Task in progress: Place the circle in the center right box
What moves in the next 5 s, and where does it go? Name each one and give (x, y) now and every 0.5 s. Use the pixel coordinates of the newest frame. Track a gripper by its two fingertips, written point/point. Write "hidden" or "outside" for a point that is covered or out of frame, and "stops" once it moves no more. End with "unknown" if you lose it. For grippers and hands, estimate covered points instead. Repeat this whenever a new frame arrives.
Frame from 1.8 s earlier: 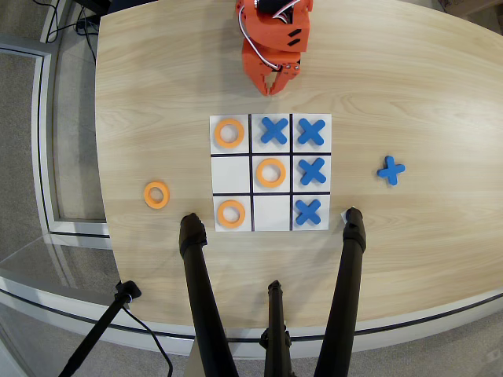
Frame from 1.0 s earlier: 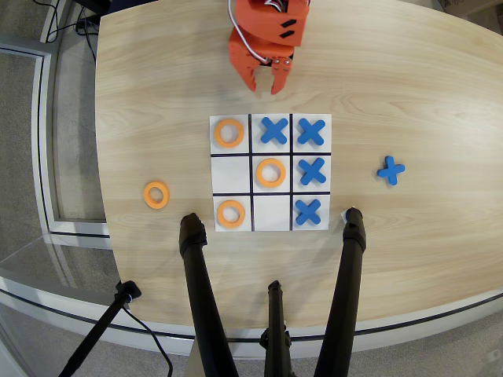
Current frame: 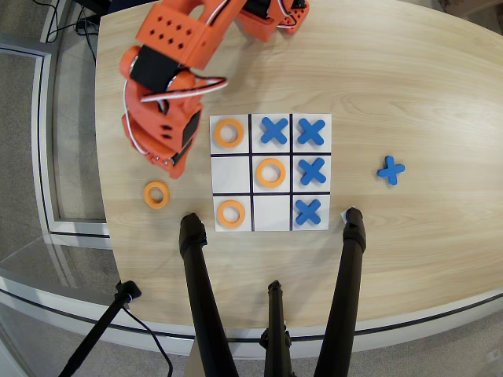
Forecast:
gripper: (159, 164)/(173, 174) (146, 182)/(159, 191) (157, 186)/(169, 194) (160, 191)/(172, 199) (162, 189)/(165, 191) (161, 194)/(161, 194) (189, 201)/(189, 201) (243, 172)/(243, 172) (234, 170)/(237, 170) (230, 169)/(256, 178) (222, 143)/(249, 156)

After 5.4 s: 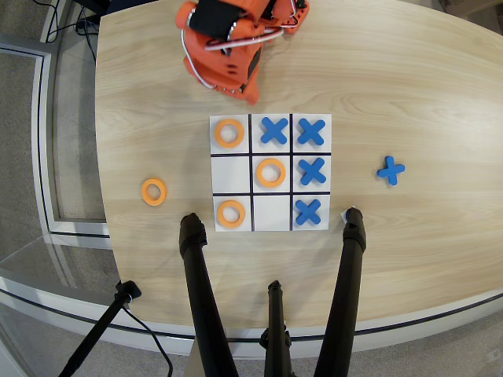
orange ring: (154, 192) (154, 192) (154, 192) (154, 192) hidden hidden hidden hidden hidden hidden (221, 165)
gripper: (224, 88)/(252, 102) (213, 83)/(239, 98) (182, 92)/(206, 110) (163, 158)/(186, 180) (161, 206)/(182, 226) (156, 190)/(176, 208) (156, 187)/(172, 202) (157, 185)/(161, 189) (160, 177)/(162, 179) (195, 175)/(197, 177) (242, 168)/(245, 169)

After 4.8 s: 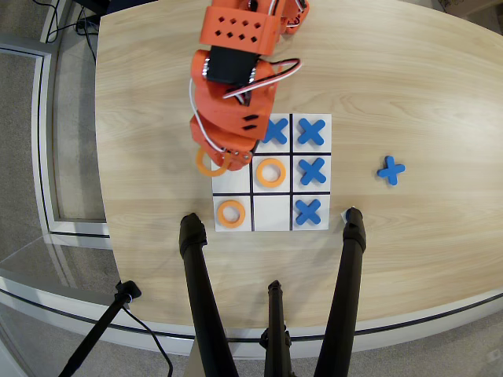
orange ring: (212, 160) (235, 173) (227, 179) (226, 177) (231, 174) (232, 174) hidden (232, 174) stops
gripper: (226, 164)/(229, 166) (249, 176)/(252, 177) (239, 181)/(242, 183) (238, 180)/(241, 181) (242, 176)/(245, 177) (237, 179)/(250, 184) (218, 179)/(233, 187) (250, 112)/(265, 115) (266, 93)/(266, 93) (203, 52)/(203, 52) (199, 7)/(199, 7)

